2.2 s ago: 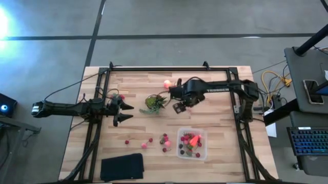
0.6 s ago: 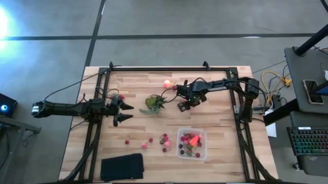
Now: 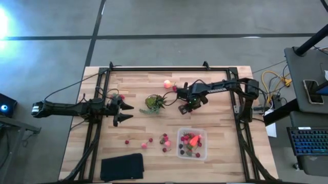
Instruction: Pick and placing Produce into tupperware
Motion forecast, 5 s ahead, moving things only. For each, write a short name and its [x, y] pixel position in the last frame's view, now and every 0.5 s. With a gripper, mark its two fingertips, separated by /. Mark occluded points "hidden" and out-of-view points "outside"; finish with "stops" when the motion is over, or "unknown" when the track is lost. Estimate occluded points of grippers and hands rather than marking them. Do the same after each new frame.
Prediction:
robot's right gripper: [190, 111]/[192, 110] [189, 111]/[191, 110] [186, 142]/[188, 140] [183, 142]/[188, 138] [188, 105]/[196, 103] [189, 97]/[196, 98] [189, 97]/[195, 100] [189, 96]/[195, 99] [188, 95]/[194, 99] stops

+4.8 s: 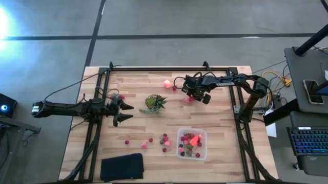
red strawberry: [191, 99] [188, 97] [187, 107] [185, 131] [186, 150] stops
robot's right gripper: [190, 97]/[193, 98] [186, 95]/[190, 97] [186, 99]/[191, 100] [184, 134]/[189, 134] [183, 147]/[191, 143] [180, 117]/[189, 111] [184, 99]/[192, 93] [183, 103]/[188, 97] [181, 105]/[186, 100] stops

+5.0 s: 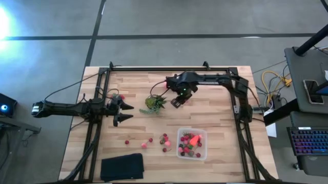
pink raspberry: [186, 101] hidden hidden [182, 142] stops
robot's right gripper: [182, 103]/[184, 101] [189, 131]/[192, 128] [184, 139]/[187, 136] [179, 113]/[187, 110] [176, 85]/[183, 85] [170, 86]/[176, 85] [172, 89]/[178, 87] [172, 89]/[177, 87] [173, 89]/[177, 88] [171, 91]/[174, 90] [179, 113]/[183, 111]

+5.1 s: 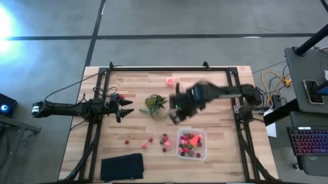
robot's right gripper: [181, 118]/[185, 116] [190, 148]/[195, 147] [185, 144]/[194, 142] [172, 90]/[180, 90] [166, 80]/[175, 80] [168, 81]/[177, 79] [168, 81]/[176, 78] [169, 82]/[176, 79] [168, 81]/[175, 78] [168, 79]/[174, 77] [174, 81]/[181, 77]

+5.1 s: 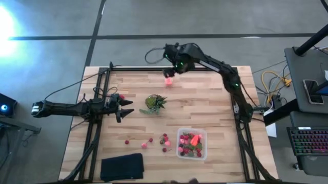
pink peach: [169, 81] [170, 81] [170, 81] [170, 80] [170, 81] [170, 81] [171, 79] [176, 87] [185, 115] [193, 145] [193, 144]
robot's right gripper: [172, 77]/[179, 74] [166, 84]/[176, 81] [164, 81]/[174, 79] [165, 82]/[174, 80] [165, 83]/[174, 81] [166, 83]/[173, 81] [165, 80]/[171, 78] [171, 85]/[178, 82] [175, 116]/[184, 113] [189, 141]/[199, 139] [188, 143]/[197, 141]

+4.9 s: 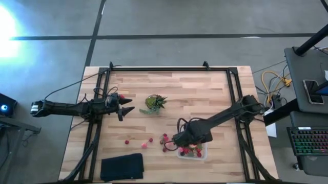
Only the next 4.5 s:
robot's right gripper: [188, 143]/[197, 141] [190, 141]/[200, 140] [186, 143]/[197, 141] [167, 150]/[173, 145] [165, 137]/[171, 131] [172, 142]/[174, 132] [170, 148]/[171, 138] [169, 149]/[170, 140] stops

